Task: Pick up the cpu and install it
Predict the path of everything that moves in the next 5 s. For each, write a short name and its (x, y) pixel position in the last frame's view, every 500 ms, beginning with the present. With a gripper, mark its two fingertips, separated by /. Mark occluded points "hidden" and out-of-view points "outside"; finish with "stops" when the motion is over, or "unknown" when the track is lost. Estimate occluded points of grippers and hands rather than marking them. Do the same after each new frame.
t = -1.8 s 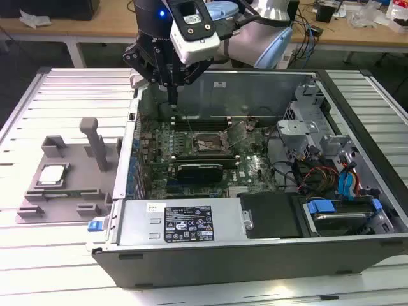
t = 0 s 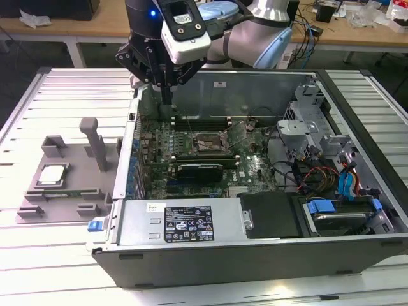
gripper: (168, 105)/(168, 105) (166, 105)/(166, 105) (164, 105)/(164, 105) (162, 105)/(162, 105) (160, 105)/(160, 105) (158, 105)/(157, 105) (154, 105)/(154, 105) (150, 105)/(150, 105) (146, 105)/(146, 105) (142, 105)/(142, 105) (139, 105)/(139, 105)

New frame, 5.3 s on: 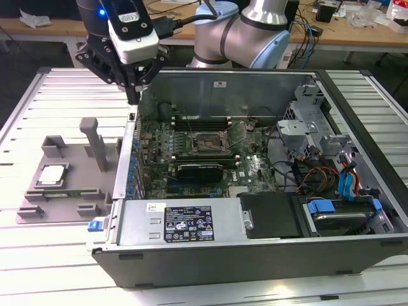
gripper: (136, 105)/(136, 105) (130, 105)/(129, 105) (120, 105)/(120, 105) (106, 104)/(105, 104) (95, 104)/(94, 104) (85, 105)/(85, 105) (76, 105)/(76, 105) (71, 105)/(70, 105) (65, 105)/(65, 105) (59, 106)/(58, 106) (55, 111)/(55, 111)

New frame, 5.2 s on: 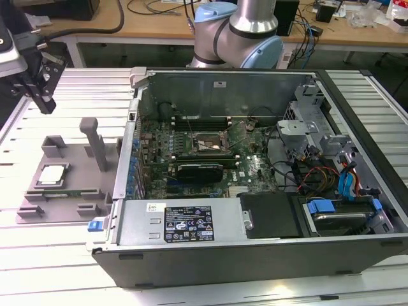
gripper: (54, 115)/(54, 115) (50, 122)/(50, 122) (49, 128)/(49, 128) (48, 132)/(48, 132) (48, 134)/(48, 134) (49, 134)/(48, 134) (49, 135)/(48, 135) (47, 135)/(47, 135) (45, 135)/(44, 135) (42, 135)/(42, 135) (40, 136)/(39, 136)

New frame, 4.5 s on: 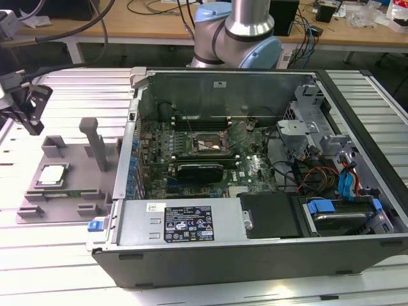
gripper: (42, 135)/(42, 135) (40, 136)/(39, 136) (37, 136)/(37, 136) (36, 139)/(36, 139) (38, 144)/(38, 144) (40, 150)/(40, 150) (43, 156)/(43, 156) (45, 159)/(45, 159) (46, 160)/(46, 160) (50, 164)/(49, 164) (51, 165)/(50, 165)

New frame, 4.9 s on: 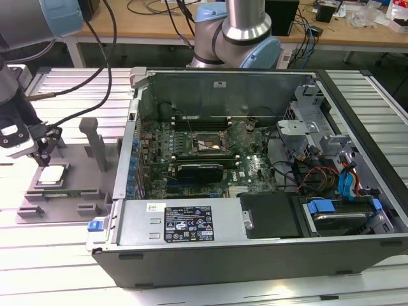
gripper: (50, 165)/(50, 165) (52, 168)/(52, 168) (53, 169)/(53, 169) (58, 169)/(47, 169) (64, 167)/(41, 169) (66, 168)/(39, 170) (68, 171)/(41, 174) (70, 173)/(43, 175) stops

